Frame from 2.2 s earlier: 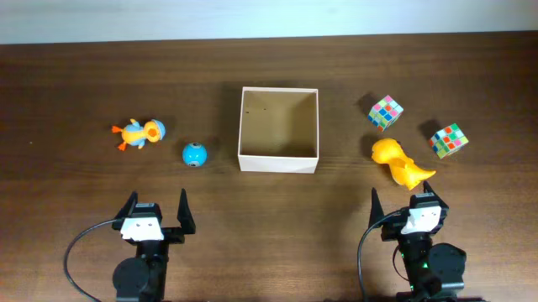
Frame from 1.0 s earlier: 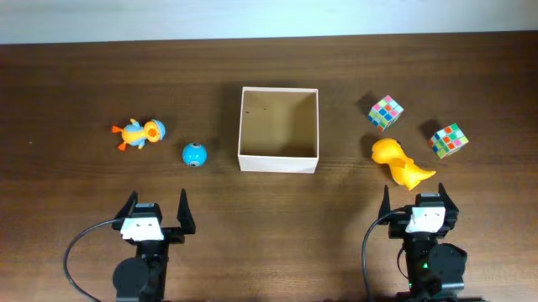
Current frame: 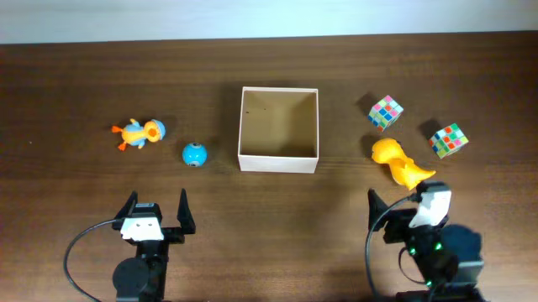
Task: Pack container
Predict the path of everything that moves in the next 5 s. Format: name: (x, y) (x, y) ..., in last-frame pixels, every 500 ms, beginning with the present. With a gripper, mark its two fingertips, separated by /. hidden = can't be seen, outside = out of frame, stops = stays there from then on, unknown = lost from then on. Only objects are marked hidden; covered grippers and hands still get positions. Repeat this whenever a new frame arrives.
puzzle cube with pink and blue tiles: (385, 112) (385, 112) (385, 112) (385, 112) (385, 112) (385, 112) (385, 113) (385, 115) (388, 112) (376, 82) (306, 81)
robot's right gripper: (372, 190)/(414, 186) (368, 150)/(411, 148) (367, 115)/(407, 127) (368, 87)/(405, 105) (380, 80)/(413, 106) (372, 97)/(400, 123) (369, 97)/(395, 122) (378, 106)/(399, 124) (383, 109)/(397, 120) (369, 70)/(387, 78) (300, 68)/(314, 69)

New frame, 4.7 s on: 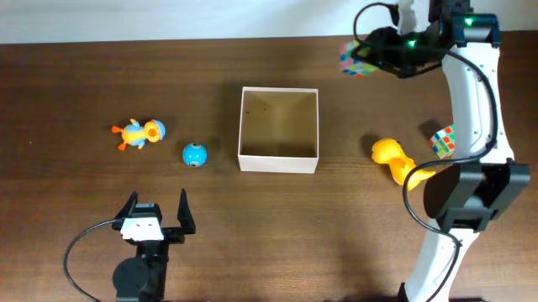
puzzle cube with pink and blue tiles: (359, 58) (271, 96) (261, 110) (259, 115) (256, 117) (256, 117) (256, 117) (255, 117) (251, 118) stops
robot's right gripper: (350, 56)/(365, 62) (265, 86)/(283, 83) (250, 97)/(271, 96) (250, 101)/(270, 101) (247, 99)/(271, 99) (264, 110)/(288, 108) (281, 110)/(304, 108) (272, 114)/(295, 112) (264, 116)/(286, 113) (272, 105)/(299, 101) (336, 71)/(370, 75)

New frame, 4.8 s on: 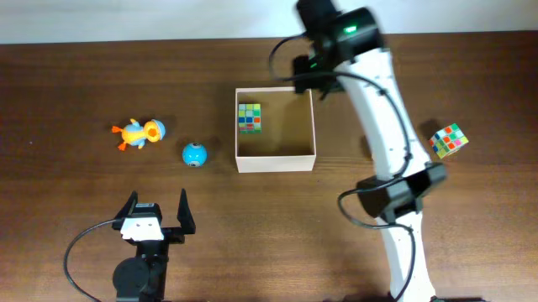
puzzle cube with red and green tiles: (448, 140) (448, 140) (448, 140) (448, 140) (448, 140) (448, 140) (448, 140) (439, 137) (426, 130) (419, 126) (419, 126)
robot's right gripper: (308, 83)/(340, 82) (391, 74)/(428, 83) (394, 118)/(427, 130) (452, 123)/(479, 149) (437, 133)/(460, 163) (436, 117)/(460, 145) (437, 123)/(459, 148) (438, 131)/(453, 148) (423, 123)/(438, 139) (423, 107)/(440, 123) (403, 103)/(429, 126)

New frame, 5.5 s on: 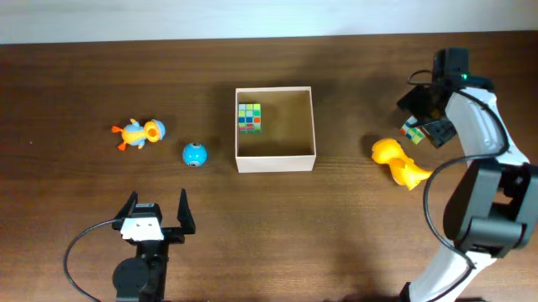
puzzle cube with red and green tiles: (419, 126) (419, 127) (420, 130) (419, 130) (419, 128) (417, 121) (401, 99) (335, 83) (286, 97) (275, 108) (275, 112)
robot's right gripper: (408, 112)/(433, 138) (414, 116)/(435, 137) (414, 121)/(429, 136) (410, 126)/(428, 140) (415, 119)/(432, 130) (414, 120)/(430, 129) (396, 94)/(412, 101) (329, 72)/(340, 74) (271, 97)/(289, 94) (272, 112)/(289, 111) (268, 105)/(286, 104)

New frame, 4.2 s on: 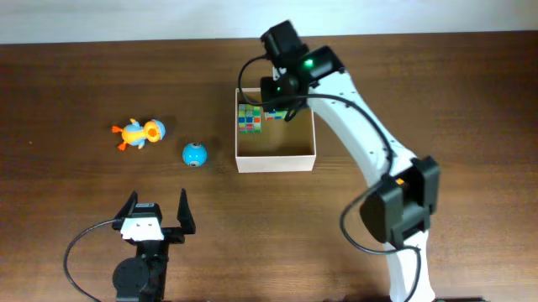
robot's right gripper: (268, 101)/(287, 100) (270, 107)/(287, 107) (264, 104)/(290, 103) (280, 109)/(290, 108) (293, 103)/(303, 102) (292, 108)/(301, 106) (288, 110)/(297, 108) (287, 112)/(301, 108) (298, 85)/(338, 81) (331, 79)/(370, 81) (373, 137)/(415, 139)

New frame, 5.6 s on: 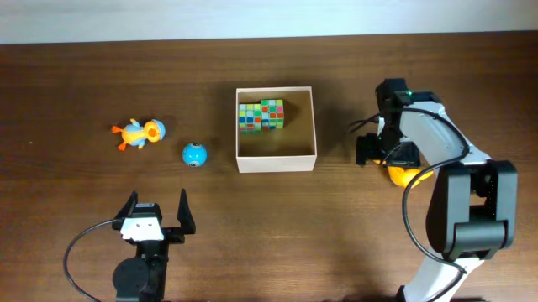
yellow dinosaur toy: (402, 164) (404, 162) (406, 161) (397, 156) (344, 141) (291, 125) (262, 117) (269, 122) (275, 126) (272, 140) (268, 145)
robot's right gripper: (365, 165)/(401, 168) (389, 157)/(424, 166) (406, 160)/(417, 164) (390, 151)/(400, 154) (364, 126)/(369, 127) (293, 115)/(296, 112) (264, 122)/(268, 119) (276, 122)/(280, 118) (274, 127)/(276, 120) (266, 142)/(266, 136) (264, 153)/(265, 136)

